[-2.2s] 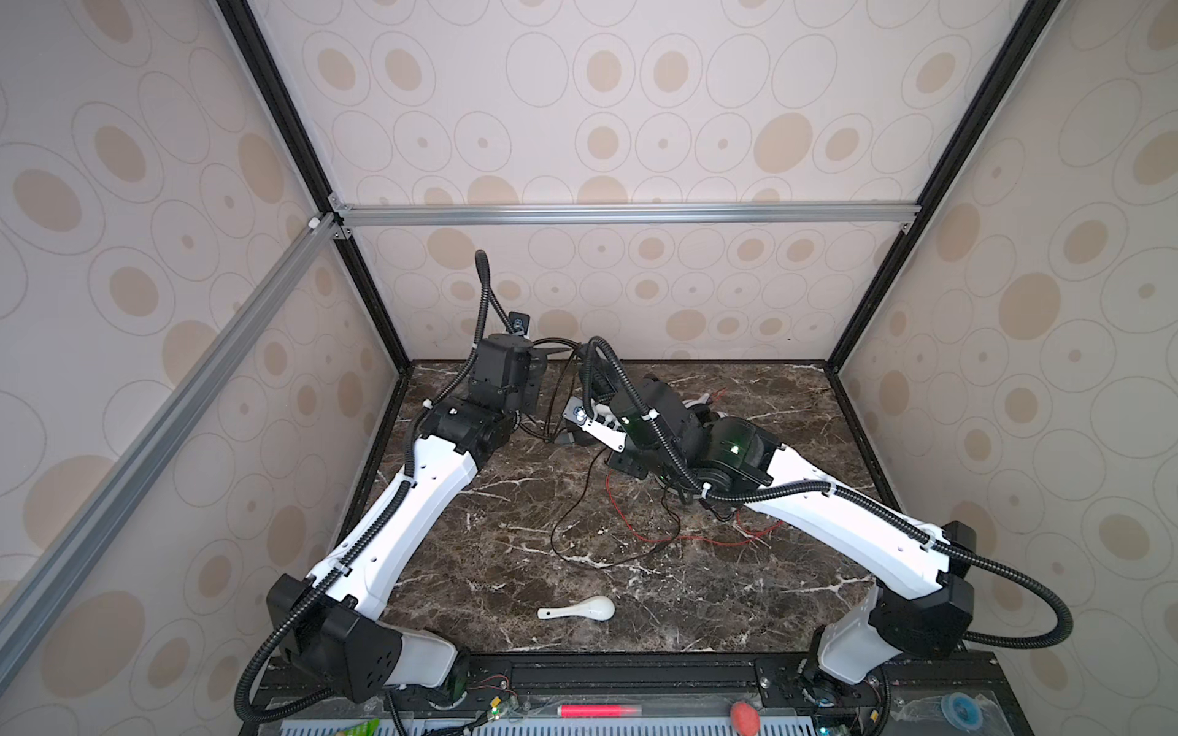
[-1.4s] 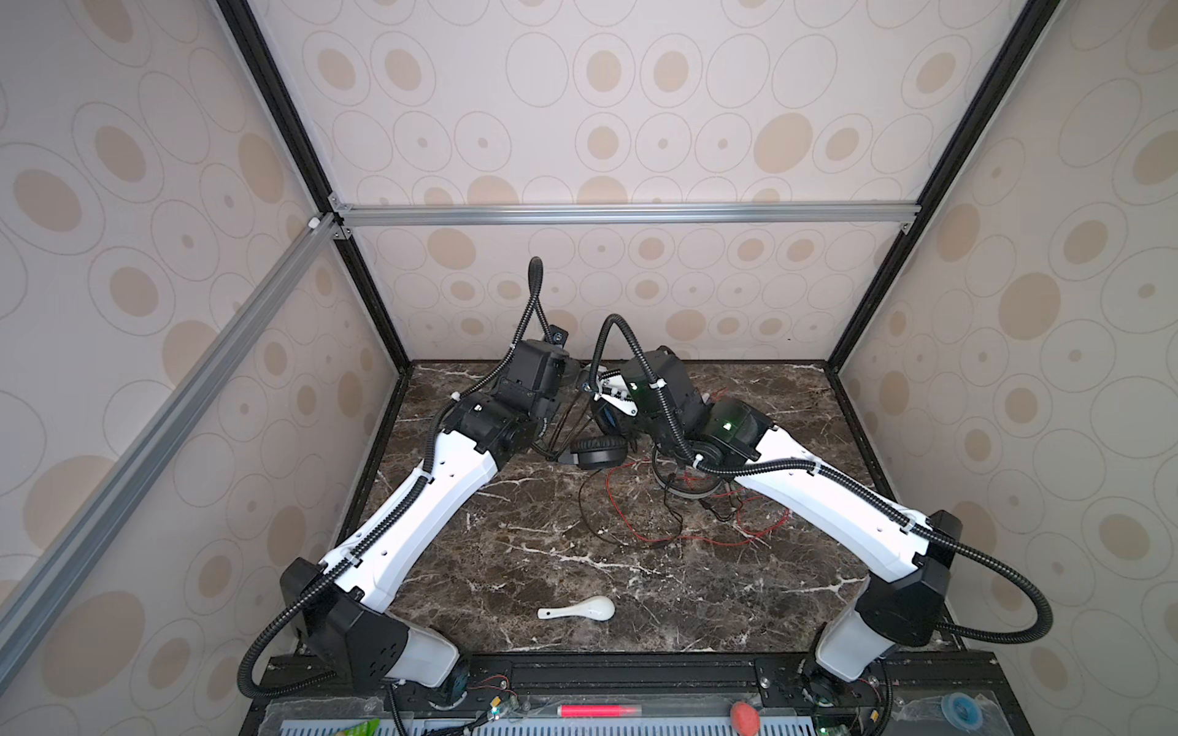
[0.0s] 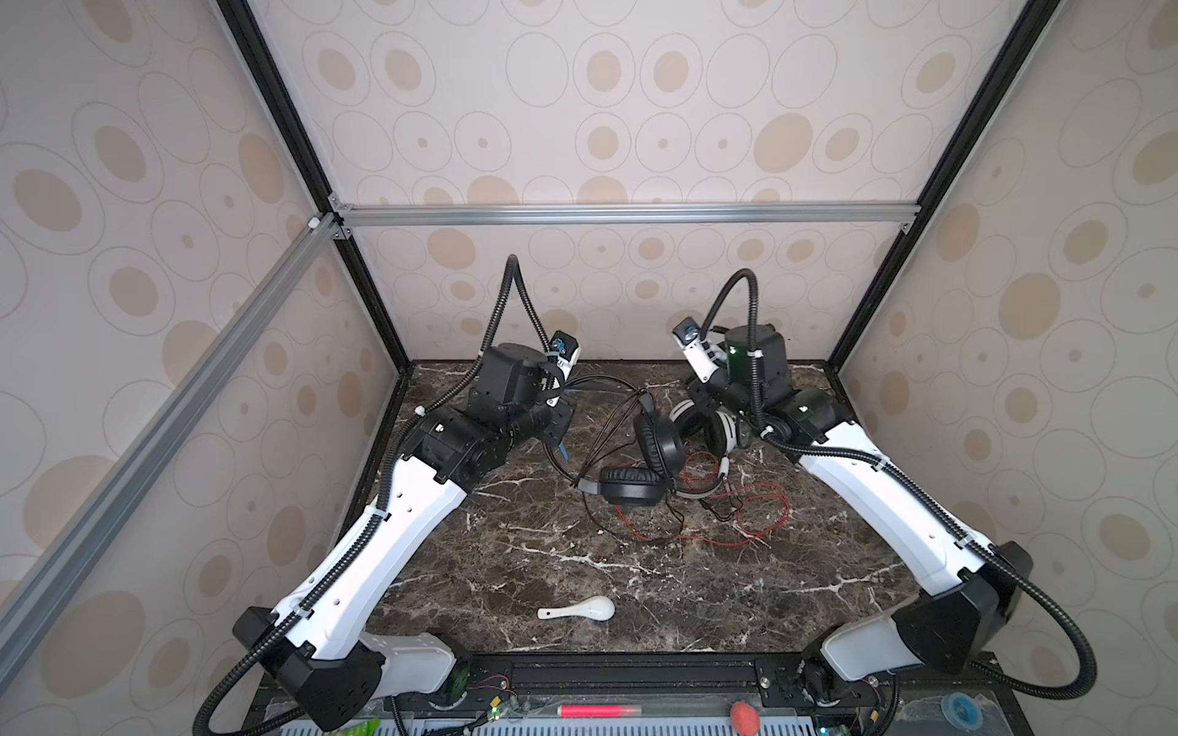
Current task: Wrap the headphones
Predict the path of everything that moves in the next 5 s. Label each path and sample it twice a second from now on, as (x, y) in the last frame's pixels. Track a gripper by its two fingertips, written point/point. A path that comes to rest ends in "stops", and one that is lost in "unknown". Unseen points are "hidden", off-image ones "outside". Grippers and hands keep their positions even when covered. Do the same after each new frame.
black headphones: (620, 443) (644, 379) (655, 373) (664, 368) (667, 359) (663, 348) (657, 337) (626, 310) (604, 308) (594, 324) (588, 348)
left gripper: (558, 442)/(565, 438) (567, 372)/(576, 368) (576, 363)/(585, 360) (582, 357)/(591, 354) (583, 350)/(592, 347) (578, 343)/(587, 341) (571, 335)/(580, 333) (548, 324)/(557, 323) (537, 329)/(546, 327) (535, 343)/(544, 341) (533, 362)/(542, 360)
right gripper: (688, 397)/(694, 401) (712, 442)/(716, 447) (695, 437)/(699, 443) (670, 435)/(674, 440) (640, 439)/(643, 445) (626, 445)/(629, 450) (623, 449)/(627, 454) (629, 462)/(633, 468) (639, 468)/(643, 474) (655, 465)/(659, 470) (670, 459)/(674, 464)

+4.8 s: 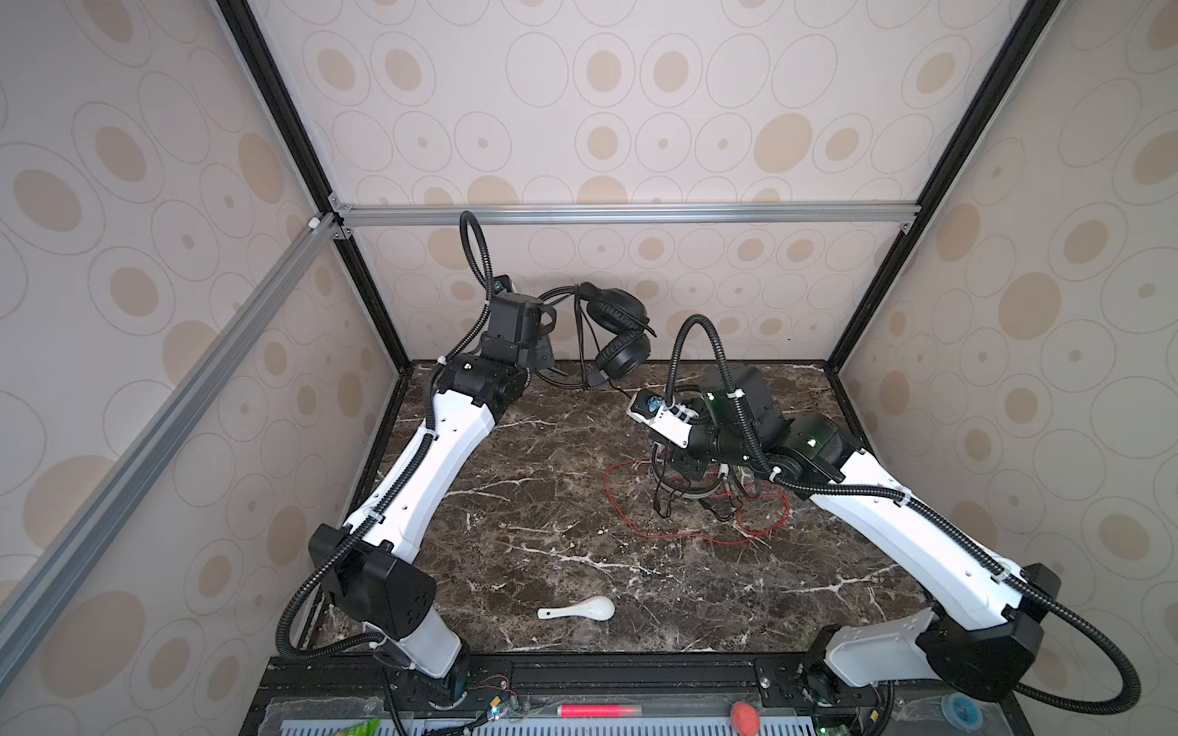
black headphones: (589, 335) (587, 367) (585, 393) (586, 388) (589, 351) (589, 322) (588, 321) (584, 320) (579, 331) (580, 361) (593, 382)
left gripper: (534, 351)/(543, 350) (531, 378)/(540, 376) (528, 398)/(538, 396) (530, 393)/(539, 392) (526, 364)/(535, 362) (522, 340)/(531, 339) (521, 339)/(530, 337) (517, 338)/(526, 336) (517, 347)/(526, 345) (529, 373)/(538, 371) (542, 392)/(550, 389)
right gripper: (670, 460)/(674, 466) (671, 454)/(674, 460) (672, 447)/(675, 453) (668, 449)/(672, 454) (659, 466)/(663, 472) (643, 494)/(647, 500) (626, 511)/(630, 516) (613, 519)/(617, 525) (608, 515)/(611, 520) (610, 484)/(614, 489) (630, 449)/(634, 454)

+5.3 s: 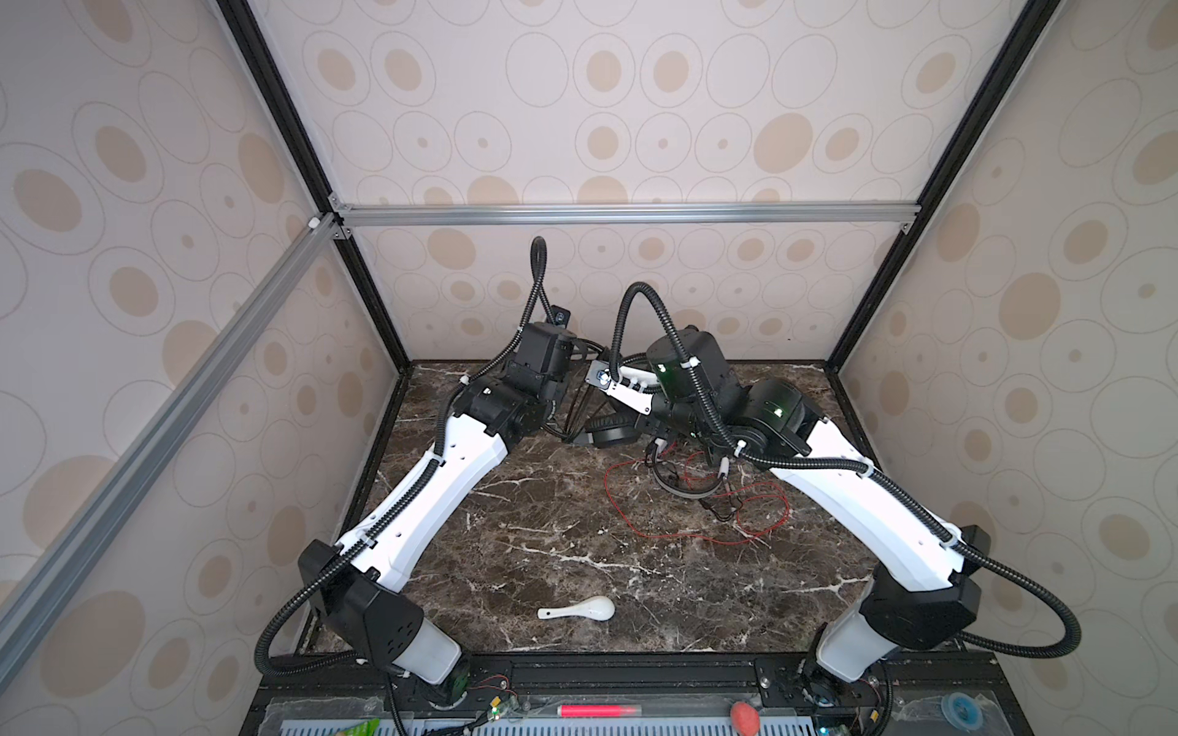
black headphones: (600, 392) (614, 418) (617, 436) (617, 453) (622, 448) (630, 413) (640, 396) stops
left gripper: (548, 401)/(556, 397) (559, 424)/(567, 420) (561, 439)/(568, 435) (560, 450)/(567, 447) (560, 442)/(567, 439) (560, 410)/(568, 406) (564, 390)/(573, 386) (563, 382)/(573, 378) stops
right gripper: (642, 431)/(646, 436) (645, 408)/(649, 413) (649, 404)/(653, 410) (660, 401)/(663, 406) (682, 401)/(685, 406) (704, 446)/(708, 451) (706, 488)/(709, 494) (692, 498)/(696, 504) (673, 488)/(676, 493) (659, 477)/(663, 482) (653, 469)/(656, 474)

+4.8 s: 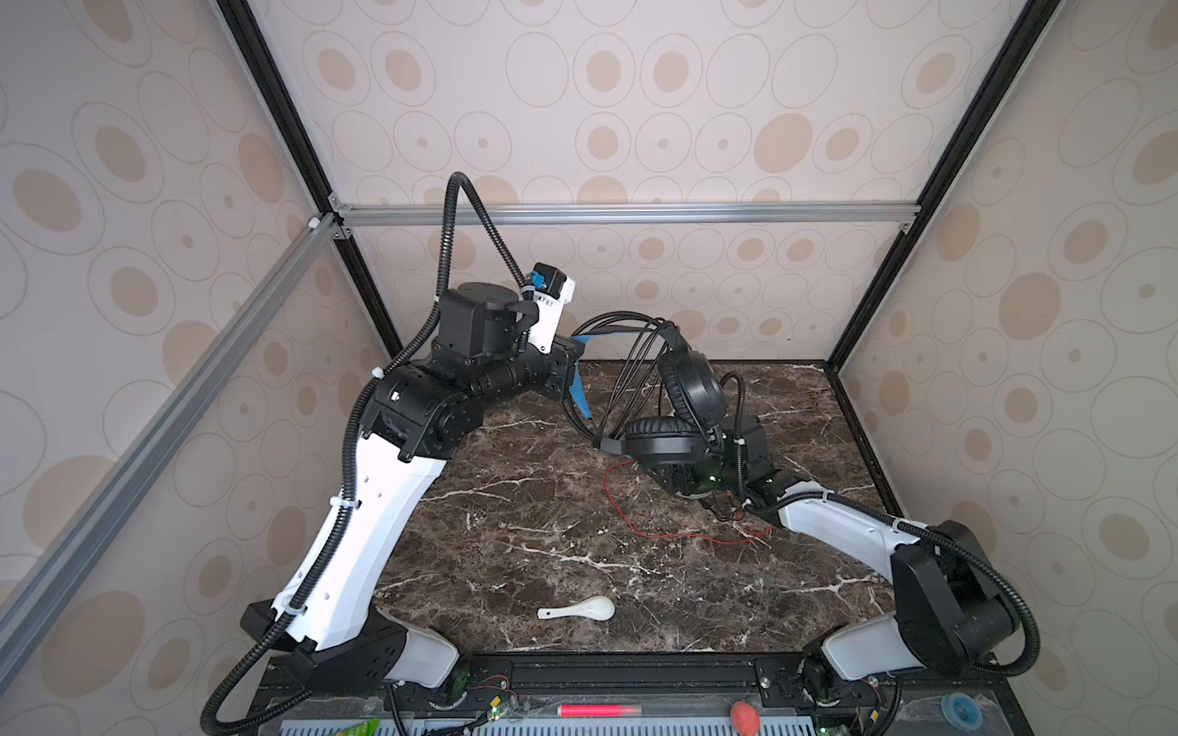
black headphones: (646, 390) (646, 389) (647, 388) (647, 375) (642, 343) (635, 319) (632, 319) (622, 337) (610, 374) (607, 413) (614, 434)
left gripper: (563, 375)/(572, 372) (563, 374)/(572, 371) (563, 374)/(572, 370) (562, 367)/(571, 364) (560, 349)/(569, 348) (560, 336)/(569, 334) (564, 336)/(573, 335) (564, 353)/(573, 351) (558, 386)/(566, 384) (557, 421)/(564, 418) (561, 441)/(569, 437)
right gripper: (653, 471)/(657, 477) (651, 465)/(655, 471) (650, 461)/(653, 467) (648, 460)/(652, 466) (643, 468)/(647, 473) (640, 490)/(644, 496) (642, 517)/(645, 522) (642, 520)/(646, 525) (644, 484)/(648, 489) (642, 446)/(645, 452) (634, 434)/(637, 439)

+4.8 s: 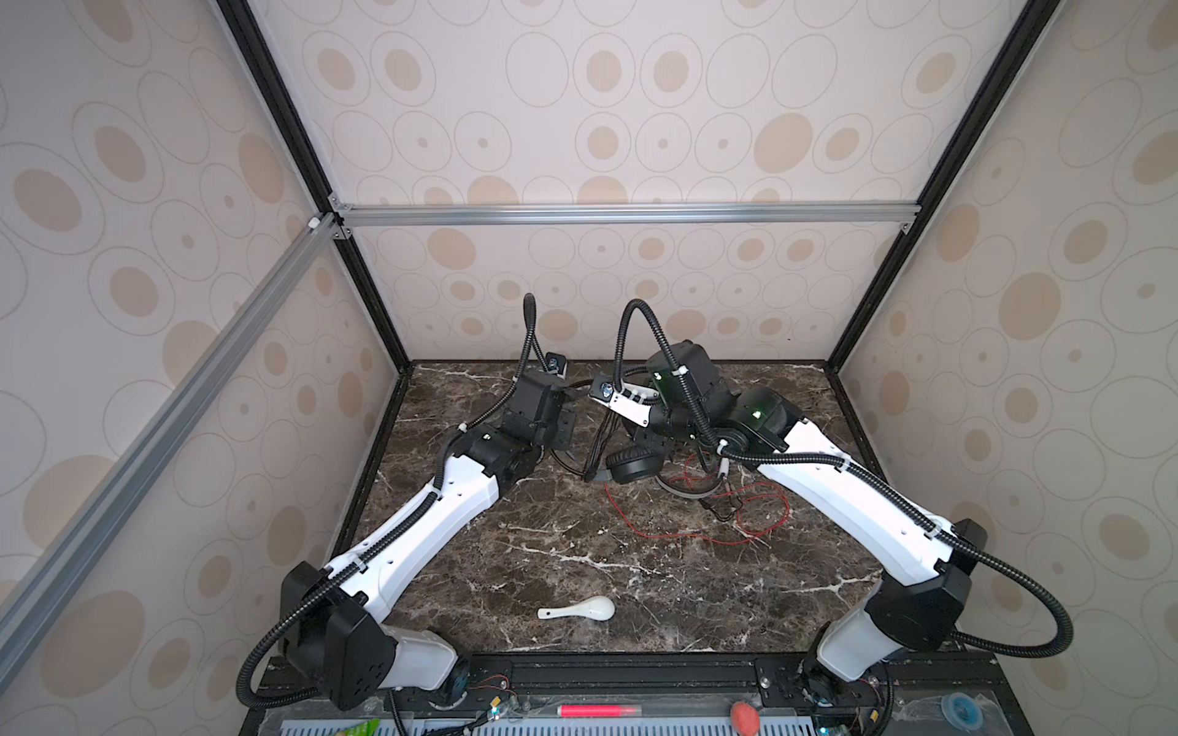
black headphones: (613, 431) (614, 438) (615, 446) (616, 455) (617, 465) (614, 470) stops
left gripper: (561, 438)/(569, 434) (561, 446)/(569, 442) (560, 452)/(567, 448) (560, 457)/(568, 454) (561, 464)/(568, 460) (560, 468)/(567, 465) stops

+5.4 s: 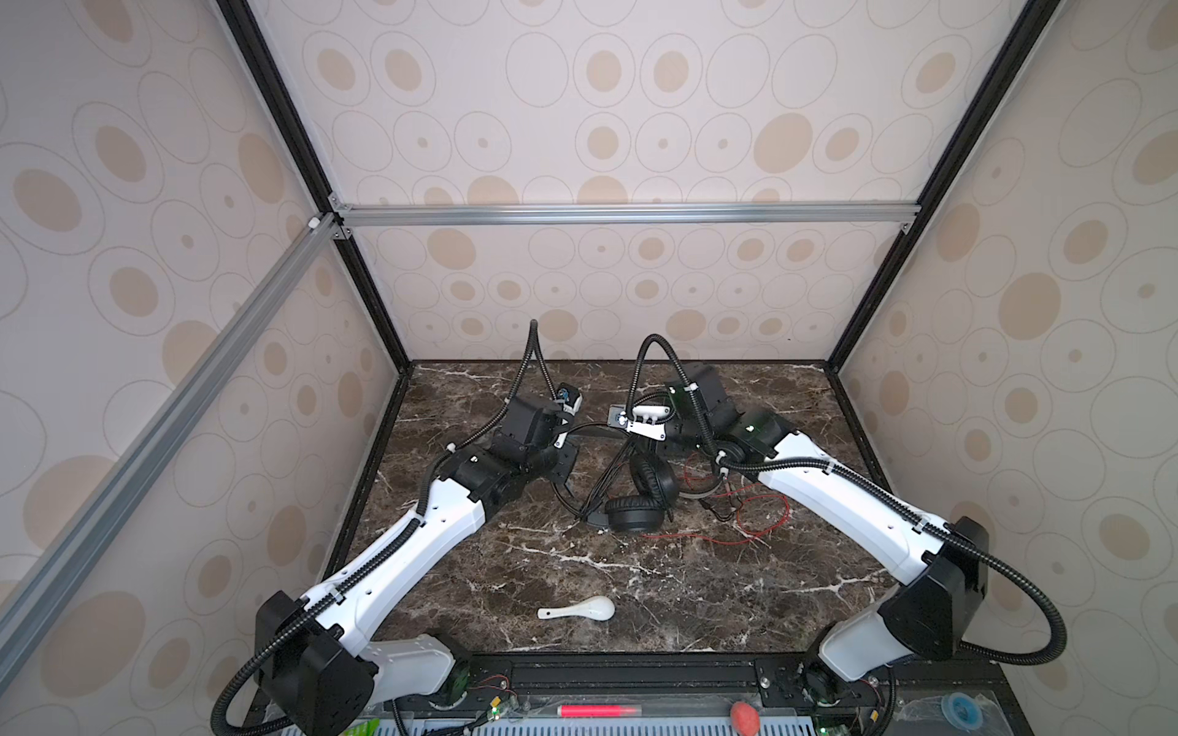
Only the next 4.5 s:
black headphones: (617, 478) (618, 467) (620, 462) (620, 462) (620, 462) (615, 471) (604, 465) (592, 459) (576, 432) (567, 416)
left gripper: (561, 475)/(569, 471) (561, 466)/(569, 462) (561, 462)/(569, 458) (560, 462)/(567, 458) (560, 462)/(567, 458) (558, 469)/(565, 466) (548, 463)/(556, 460) (538, 457)/(545, 455) (523, 438)/(530, 436) (521, 420)/(528, 416)
right gripper: (635, 440)/(639, 445) (637, 431)/(640, 436) (640, 421)/(644, 427) (642, 416)/(646, 422) (644, 419)/(648, 425) (642, 423)/(648, 431) (662, 414)/(671, 424) (684, 403)/(697, 417) (692, 401)/(707, 418) (696, 410)/(710, 427)

